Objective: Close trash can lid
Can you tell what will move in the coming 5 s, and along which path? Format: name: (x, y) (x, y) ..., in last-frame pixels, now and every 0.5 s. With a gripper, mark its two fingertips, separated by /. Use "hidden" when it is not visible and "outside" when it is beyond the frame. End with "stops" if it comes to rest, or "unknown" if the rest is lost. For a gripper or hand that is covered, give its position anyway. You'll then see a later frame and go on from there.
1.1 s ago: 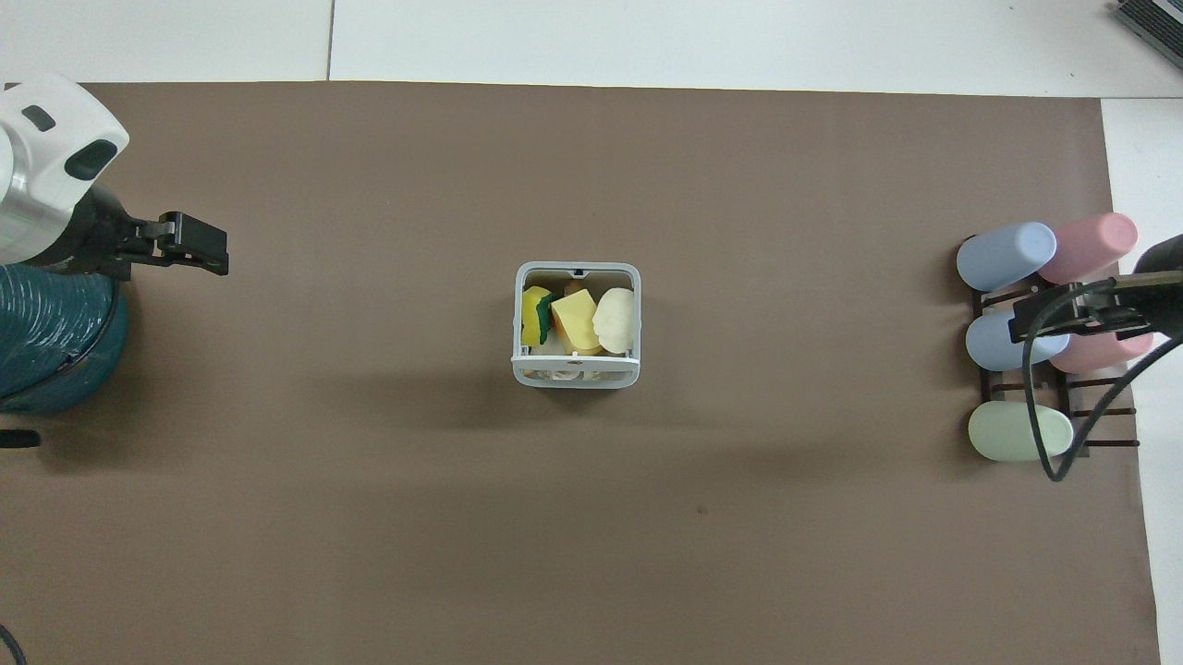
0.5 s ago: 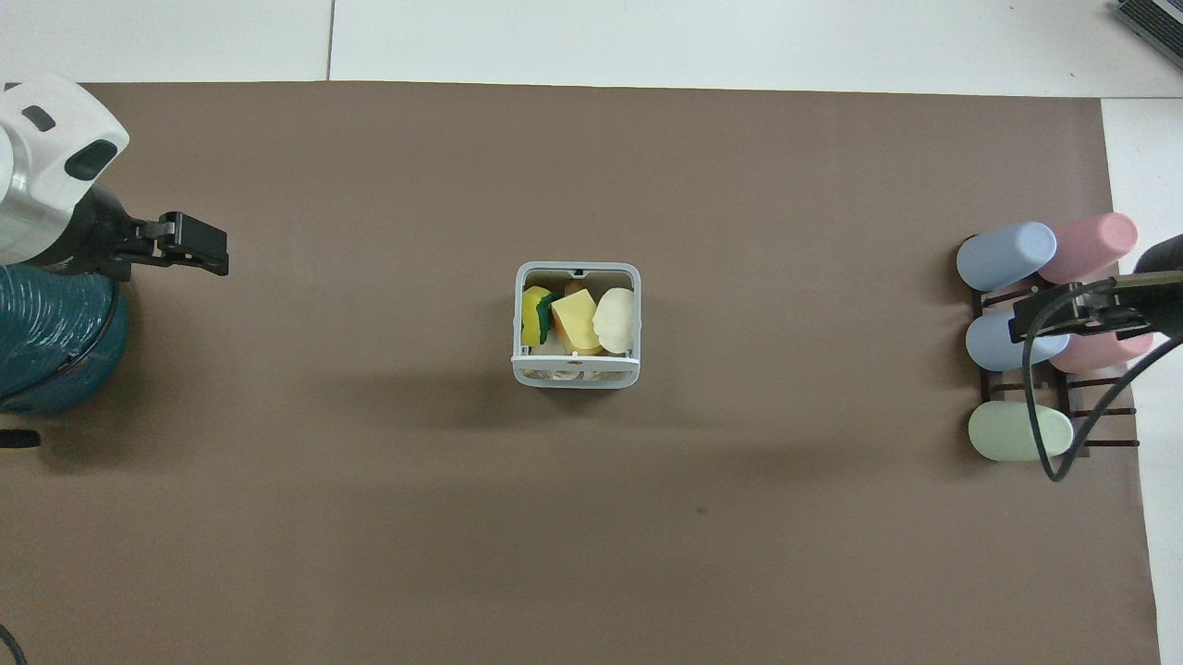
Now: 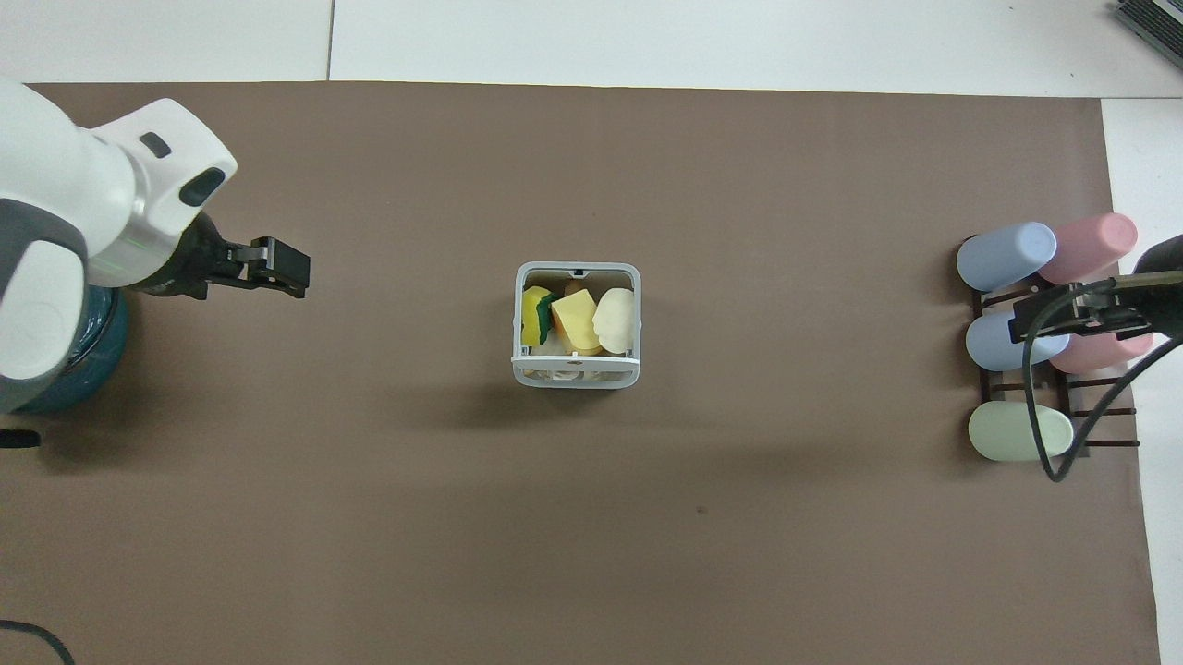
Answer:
white trash can lid: (577, 369) (577, 369) (577, 369) (577, 369) (577, 356) (577, 333) stops
robot's left gripper: (297, 285)/(207, 287) (410, 361)/(381, 360) (487, 397)/(486, 397) (542, 388)/(541, 387) (568, 331)/(567, 331) (574, 300)/(573, 300) (579, 302)/(578, 302) (580, 303)/(579, 303) (579, 300)/(578, 300) (470, 248)/(469, 248) (256, 254)/(255, 254)

